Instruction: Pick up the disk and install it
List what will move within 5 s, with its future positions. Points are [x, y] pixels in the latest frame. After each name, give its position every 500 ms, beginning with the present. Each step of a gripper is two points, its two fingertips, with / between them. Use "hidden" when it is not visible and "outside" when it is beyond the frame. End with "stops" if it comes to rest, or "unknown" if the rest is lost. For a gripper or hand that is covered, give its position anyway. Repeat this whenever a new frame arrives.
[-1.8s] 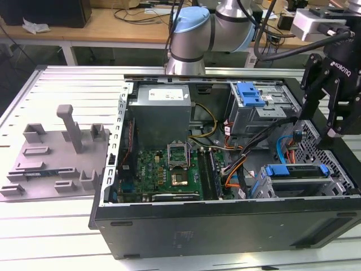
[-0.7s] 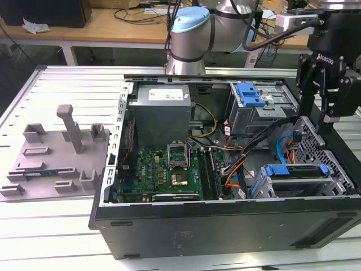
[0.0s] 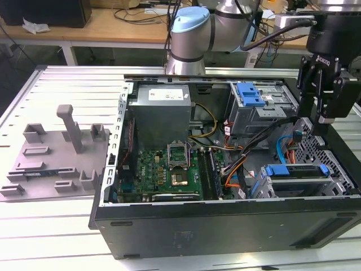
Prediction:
gripper: [304, 116]/[318, 133] [304, 116]/[319, 130] [303, 117]/[317, 130] [301, 119]/[316, 131] [301, 119]/[314, 131] [302, 122]/[311, 130] [303, 124]/[308, 129] [300, 121]/[305, 125] [299, 123]/[304, 127] [299, 124]/[305, 128] [298, 126]/[304, 130]

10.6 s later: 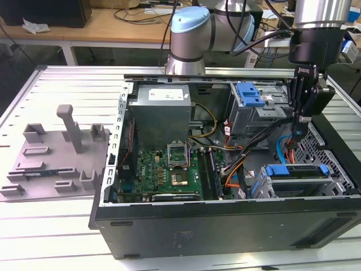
black SATA power connector: [292, 144] [293, 144] [293, 144] [294, 144] [295, 145] [296, 145] [297, 145] [298, 146] [299, 146] stops
gripper: [298, 132]/[301, 134] [299, 132]/[300, 133] [299, 132]/[300, 133] [300, 132]/[301, 134] [303, 135]/[304, 137] [304, 137]/[306, 139] [305, 137]/[307, 138] [307, 136]/[308, 138] [308, 137]/[310, 139] [310, 139]/[312, 142] [311, 142]/[312, 144]

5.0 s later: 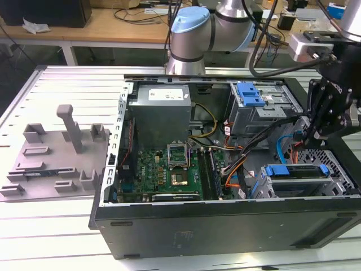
gripper: [311, 142]/[312, 144] [311, 143]/[313, 146] [312, 144]/[313, 147] [312, 144]/[313, 147] [312, 144]/[313, 147] [312, 145]/[314, 148] [313, 145]/[314, 148] [313, 145]/[314, 148] [313, 147]/[315, 150] [313, 148]/[315, 151] [315, 149]/[317, 152]

